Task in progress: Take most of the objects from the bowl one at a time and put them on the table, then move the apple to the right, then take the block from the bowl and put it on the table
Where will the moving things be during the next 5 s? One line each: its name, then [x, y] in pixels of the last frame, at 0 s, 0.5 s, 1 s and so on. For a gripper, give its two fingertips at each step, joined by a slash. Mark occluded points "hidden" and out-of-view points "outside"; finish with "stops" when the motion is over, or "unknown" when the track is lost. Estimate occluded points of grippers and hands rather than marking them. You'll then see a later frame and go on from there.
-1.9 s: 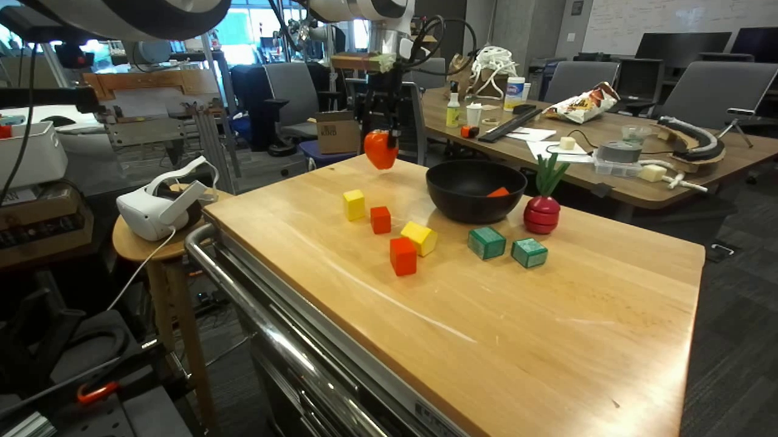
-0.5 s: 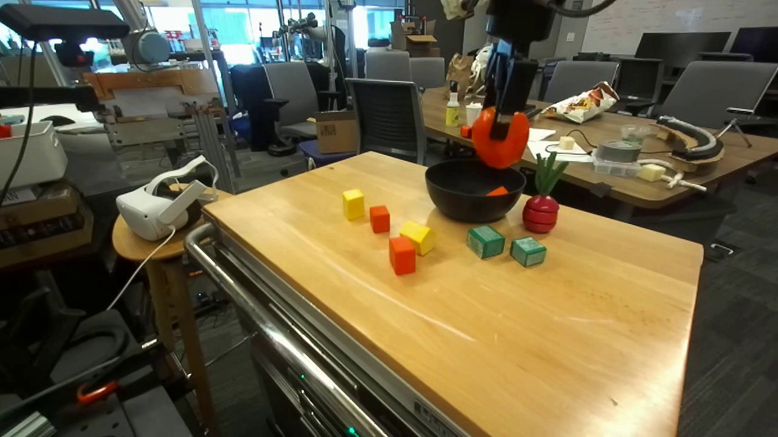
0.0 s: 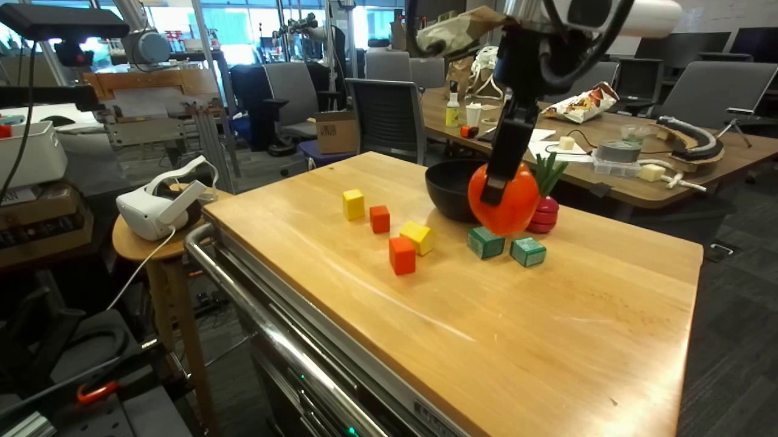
red-orange toy apple: [503, 198] [456, 258] [443, 291] [465, 287] [465, 278] [450, 265] [453, 253] [456, 241] [455, 246] [452, 254] [450, 256]
gripper: [491, 204]/[498, 178] [410, 285]/[434, 243] [418, 310]/[442, 262] [441, 307]/[462, 257] [445, 300]/[461, 249] [431, 285]/[444, 238] [429, 282]/[443, 227] [454, 244]/[457, 188] [440, 115]/[425, 80] [433, 108]/[409, 85] [447, 134]/[426, 111]

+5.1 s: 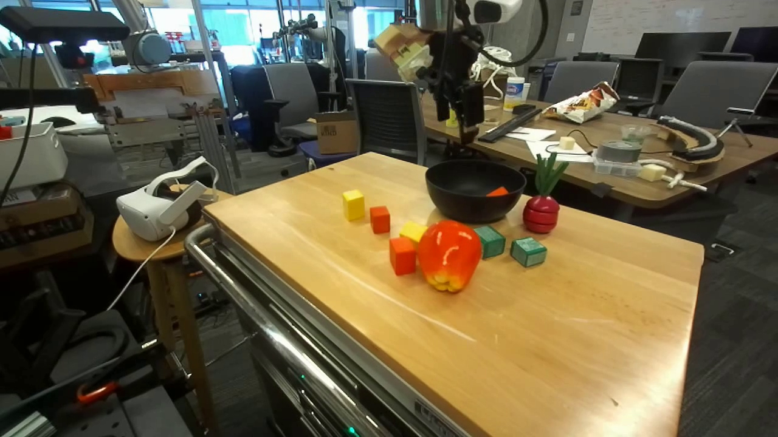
small red block: [497, 194] [497, 194] [497, 194] [497, 194] [491, 192] [492, 188] [495, 178] [443, 168] [391, 157] [357, 153] [358, 164]
gripper: [465, 144]/[443, 122] [500, 165]/[475, 149] [497, 189]/[477, 171] [502, 202]/[484, 184] [501, 205]/[493, 194] [505, 199]/[501, 190] [506, 191]/[503, 181] [458, 145]/[452, 137] [388, 139]/[382, 133] [362, 166]/[357, 159] [367, 185]/[362, 176]

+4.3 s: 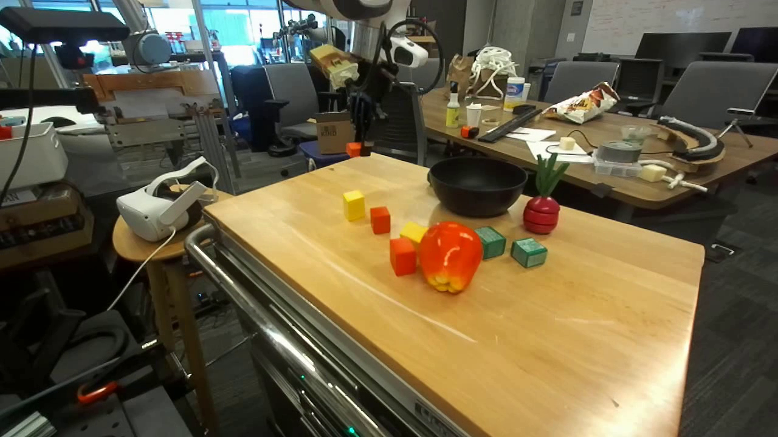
small red block: [356, 149] [357, 161] [359, 172] [360, 181] stops
gripper: [365, 156]/[360, 150] [363, 182]/[360, 175] [384, 171]/[374, 153] [453, 147]/[436, 128] [490, 164]/[472, 143] [482, 193]/[471, 174] [468, 215]/[461, 197] [461, 206]/[459, 201] [460, 202]/[460, 201] [471, 150]/[470, 149] [408, 107]/[404, 100]

